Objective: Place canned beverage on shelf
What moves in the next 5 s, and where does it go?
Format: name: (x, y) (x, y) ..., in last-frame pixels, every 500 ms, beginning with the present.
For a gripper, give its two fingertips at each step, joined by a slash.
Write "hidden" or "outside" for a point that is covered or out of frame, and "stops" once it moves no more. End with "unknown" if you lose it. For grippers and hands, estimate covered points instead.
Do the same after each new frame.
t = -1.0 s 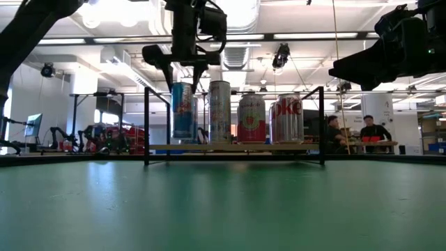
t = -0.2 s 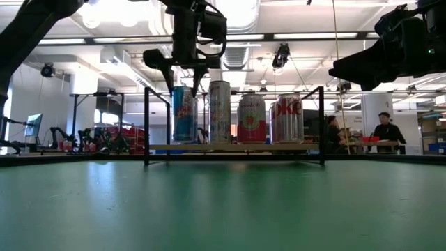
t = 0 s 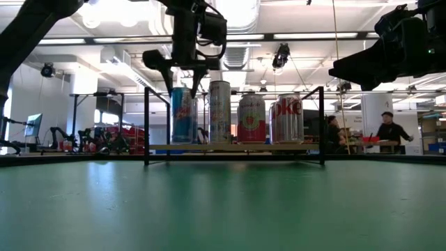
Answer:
robot's left gripper: (173, 99)/(192, 99) (172, 100)/(192, 100) (172, 100)/(197, 100) (163, 68)/(191, 63) (107, 47)/(133, 35) (128, 68)/(137, 46) (133, 76)/(135, 56) (126, 67)/(124, 51) (119, 81)/(117, 68) (120, 83)/(117, 70) (121, 85)/(118, 74)
robot's right gripper: (336, 71)/(331, 77) (336, 71)/(331, 77) (336, 71)/(331, 77) (336, 71)/(331, 77) (336, 71)/(331, 77) (336, 71)/(331, 77) (336, 71)/(331, 77) (336, 71)/(331, 77) (336, 71)/(331, 77) (336, 71)/(331, 77) (343, 52)/(339, 60)

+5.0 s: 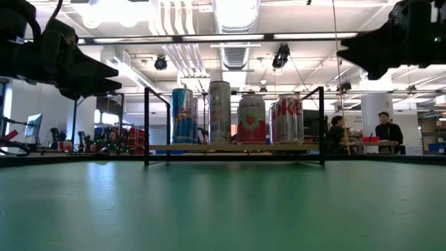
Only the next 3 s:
robot's right gripper: (343, 52)/(339, 60) (347, 41)/(345, 50) (343, 52)/(346, 59) (342, 58)/(347, 64) stops

